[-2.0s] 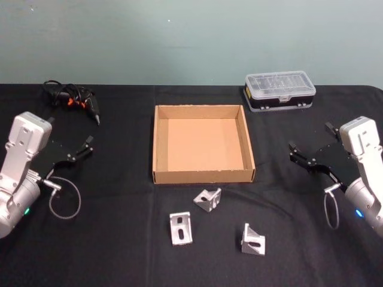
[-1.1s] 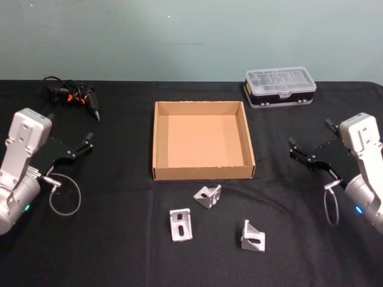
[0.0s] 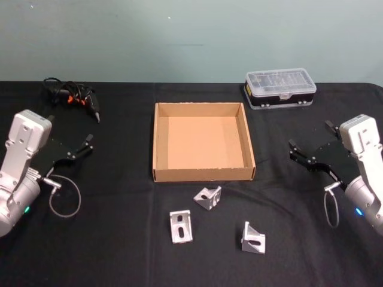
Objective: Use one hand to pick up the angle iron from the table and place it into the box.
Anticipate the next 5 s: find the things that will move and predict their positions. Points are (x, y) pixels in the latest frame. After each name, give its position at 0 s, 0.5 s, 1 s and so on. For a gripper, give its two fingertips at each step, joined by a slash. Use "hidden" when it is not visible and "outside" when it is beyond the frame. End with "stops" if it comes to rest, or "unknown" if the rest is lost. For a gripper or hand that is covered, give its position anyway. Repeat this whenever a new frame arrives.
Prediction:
robot's right gripper: (293, 142)/(327, 124) (293, 140)/(327, 122) (291, 150)/(322, 126) (286, 173)/(308, 140) (277, 219)/(288, 182) (270, 239)/(278, 201) (259, 252)/(265, 213) (251, 254)/(257, 216) (244, 253)/(250, 216) (239, 252)/(245, 216) (237, 250)/(243, 215)

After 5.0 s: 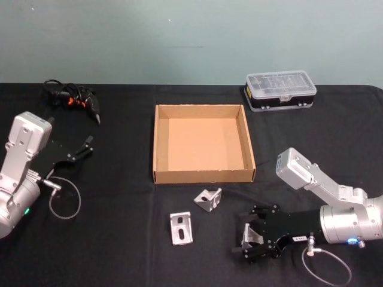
silver angle bracket: (253, 238) (253, 233) (254, 218) (254, 161) (241, 134) (232, 137) (225, 141) (224, 148) (226, 155) stops
robot's right gripper: (237, 250)/(243, 215) (238, 244)/(241, 224) (238, 226)/(242, 210) (237, 166)/(246, 151) (226, 139)/(236, 127) (216, 139)/(226, 128) (212, 145)/(222, 135) (211, 149)/(221, 137) (209, 143)/(230, 122) (217, 129)/(241, 106) (230, 145)/(256, 119)

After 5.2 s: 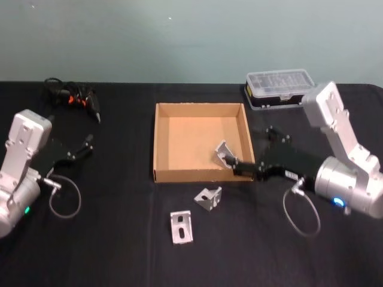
silver angle bracket: (208, 198) (208, 198) (208, 198) (208, 198) (208, 198) (208, 198) (208, 198) (207, 197) (206, 192) (200, 170) (193, 148)
robot's right gripper: (229, 158)/(255, 131) (217, 195)/(241, 169) (211, 214)/(235, 188) (210, 214)/(233, 189) (204, 211)/(228, 186) (199, 208)/(223, 183) (199, 206)/(218, 184) (202, 201)/(212, 189) (205, 191)/(216, 179) (208, 152)/(220, 140) (188, 144)/(199, 133)

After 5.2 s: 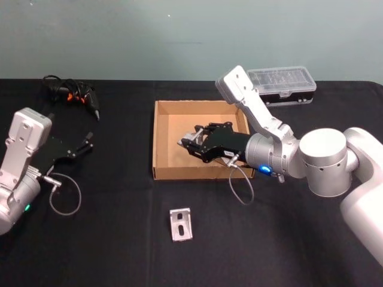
silver angle bracket: (191, 139) (187, 139) (186, 145) (187, 148) (187, 152) (188, 155) stops
robot's right gripper: (186, 144)/(197, 133) (182, 142)/(192, 132) (181, 149)/(191, 139) (180, 152)/(191, 141) (177, 151)/(199, 129) (183, 145)/(206, 118) (185, 168)/(202, 133) (189, 217)/(197, 178) (183, 227)/(190, 190) (177, 231)/(185, 195) (176, 231)/(184, 195)

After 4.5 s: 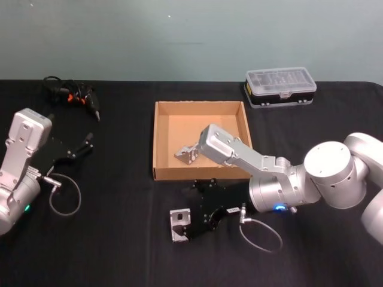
silver angle bracket: (181, 227) (181, 227) (181, 227) (181, 228) (189, 204) (198, 173) (208, 142) (211, 132) (213, 126) (215, 120) (213, 125)
robot's right gripper: (177, 231)/(185, 195) (176, 231)/(184, 195) (175, 231)/(182, 203) (179, 222)/(181, 211) (181, 217)/(182, 212) (178, 208)/(179, 203) (202, 147)/(205, 143) (229, 110)/(233, 106) (226, 108)/(230, 105) (218, 114)/(222, 111) (215, 118)/(218, 116)

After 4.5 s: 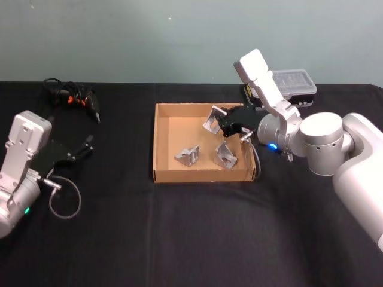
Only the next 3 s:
silver angle bracket: (215, 120) (213, 125) (211, 130) stops
robot's right gripper: (218, 114)/(222, 111) (215, 118)/(218, 116) (213, 122)/(217, 119) (209, 120)/(225, 109) (225, 123)/(254, 102) (254, 132)/(286, 112) (258, 134)/(291, 115)

